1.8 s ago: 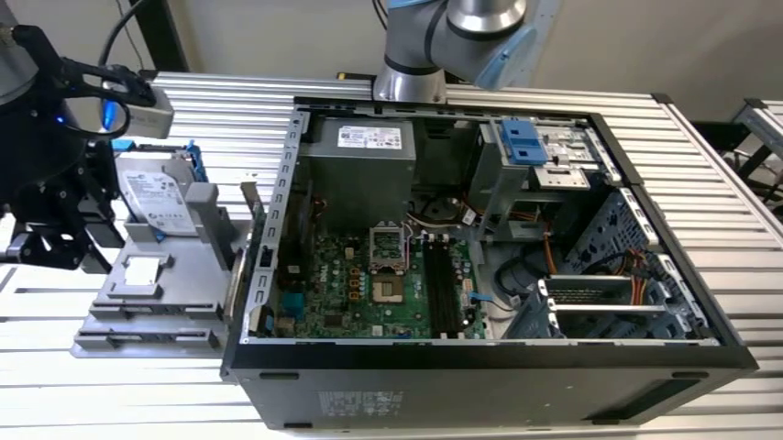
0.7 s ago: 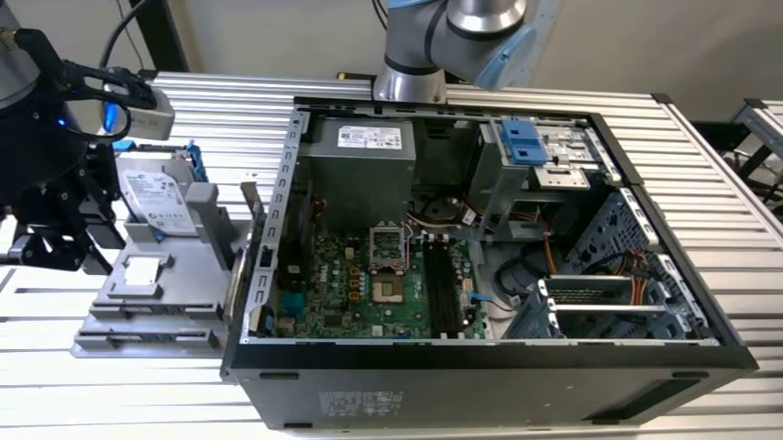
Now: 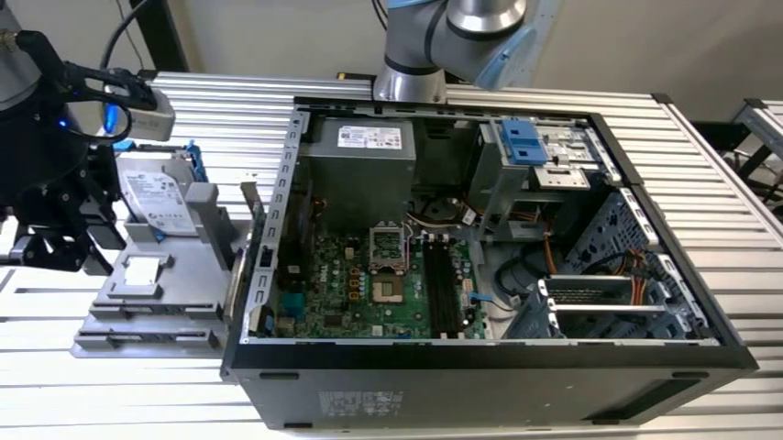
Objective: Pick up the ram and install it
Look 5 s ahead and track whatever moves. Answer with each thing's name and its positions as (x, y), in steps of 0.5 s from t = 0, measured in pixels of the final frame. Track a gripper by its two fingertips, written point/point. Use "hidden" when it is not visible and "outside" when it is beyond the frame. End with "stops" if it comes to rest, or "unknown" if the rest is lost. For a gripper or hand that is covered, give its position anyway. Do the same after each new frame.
gripper: (120, 215)/(80, 291) (123, 220)/(84, 296) (125, 224)/(86, 300) (126, 228)/(88, 303) (127, 230)/(90, 305) (128, 232)/(91, 307) (129, 233)/(92, 308) (129, 234)/(92, 308) (132, 238)/(96, 313) (132, 249)/(97, 325) (134, 262)/(99, 339)

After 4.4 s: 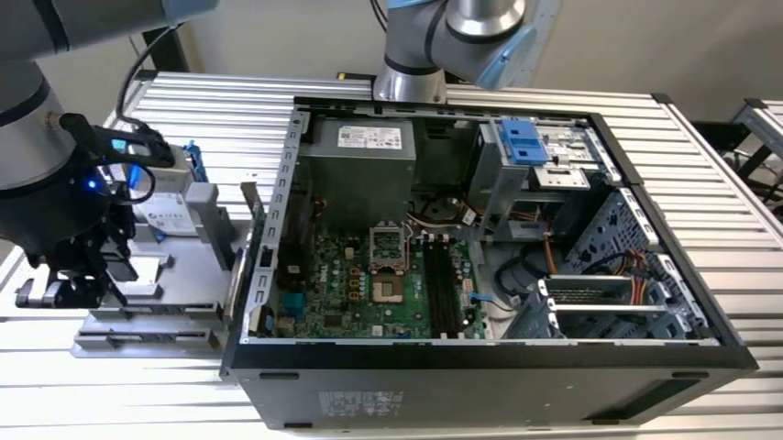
gripper: (133, 246)/(97, 321) (133, 259)/(97, 337) (136, 266)/(102, 343) (140, 271)/(107, 347) (144, 276)/(112, 351) (147, 280)/(116, 355) (150, 285)/(120, 358) (153, 289)/(124, 362) (156, 293)/(128, 365) stops

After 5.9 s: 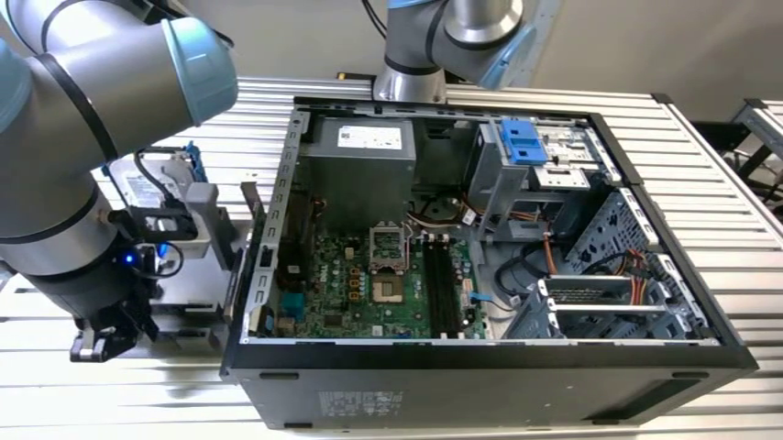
RAM stick: (148, 339) (147, 337) (146, 334) (140, 326) (134, 318) (128, 310) (122, 301) (116, 292) (105, 279) (95, 266) (87, 254)
gripper: (146, 336)/(146, 336) (146, 336)/(146, 336) (143, 332)/(143, 332) (134, 322)/(134, 322) (128, 315)/(128, 315) (119, 305)/(119, 305) (110, 295)/(110, 295) (109, 289)/(109, 289) (104, 280)/(104, 280) (92, 265)/(92, 265) (80, 250)/(80, 250)

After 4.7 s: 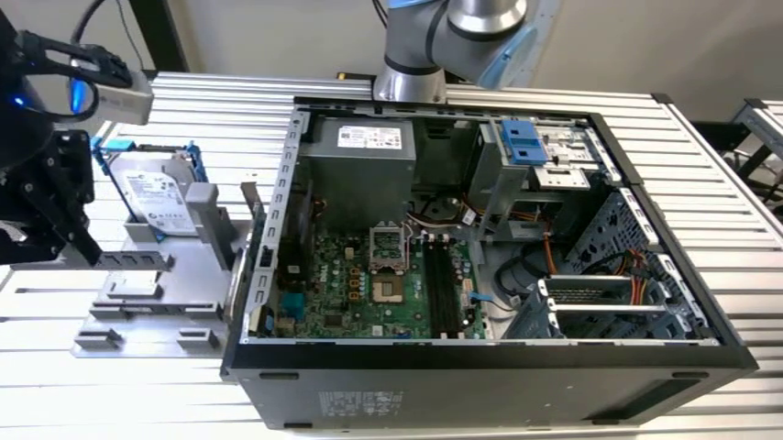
RAM stick: (91, 260) (84, 249) (77, 238) (76, 228) (98, 228) (119, 227) (129, 226) (139, 226) (152, 225) (178, 225) (204, 226)
gripper: (87, 259)/(87, 259) (75, 242)/(75, 242) (64, 223)/(64, 223) (66, 223)/(66, 223) (91, 223)/(91, 223) (120, 224)/(120, 224) (132, 221)/(132, 221) (134, 220)/(134, 220) (155, 220)/(155, 220) (185, 221)/(185, 221) (211, 221)/(211, 221)

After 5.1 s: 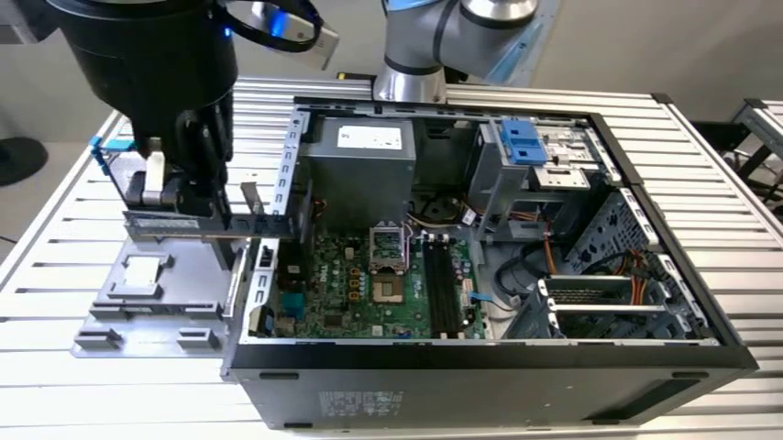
RAM stick: (209, 226) (228, 225) (245, 225) (263, 225) (283, 225) (304, 225) (324, 225) (343, 225) (362, 225) (382, 225) (397, 225)
gripper: (216, 221)/(216, 221) (235, 221)/(235, 221) (252, 221)/(252, 221) (270, 221)/(270, 221) (289, 222)/(289, 222) (309, 222)/(309, 222) (329, 222)/(329, 222) (348, 222)/(348, 222) (367, 222)/(367, 222) (387, 223)/(387, 223) (402, 223)/(402, 223)

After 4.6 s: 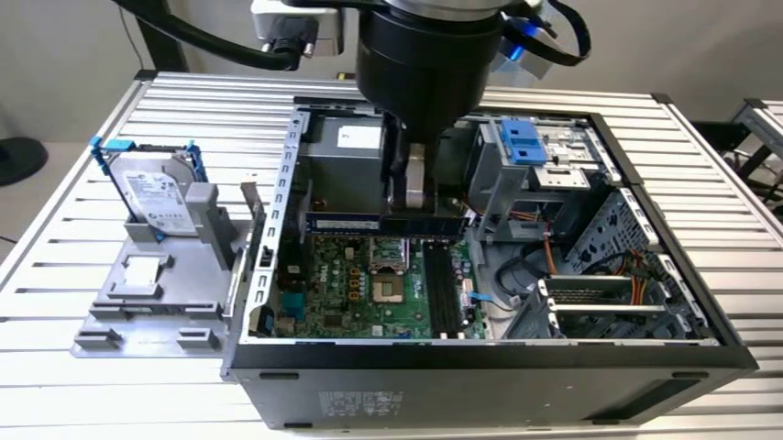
RAM stick: (385, 225) (400, 225) (414, 226) (428, 226) (450, 226) (476, 227) (495, 227) (509, 227) (511, 225) stops
gripper: (390, 223)/(390, 223) (405, 223)/(405, 223) (418, 223)/(418, 223) (434, 223)/(434, 223) (453, 223)/(453, 223) (476, 223)/(476, 223) (497, 223)/(497, 223) (511, 223)/(511, 223) (513, 223)/(513, 223) (513, 223)/(513, 223) (510, 213)/(510, 213)

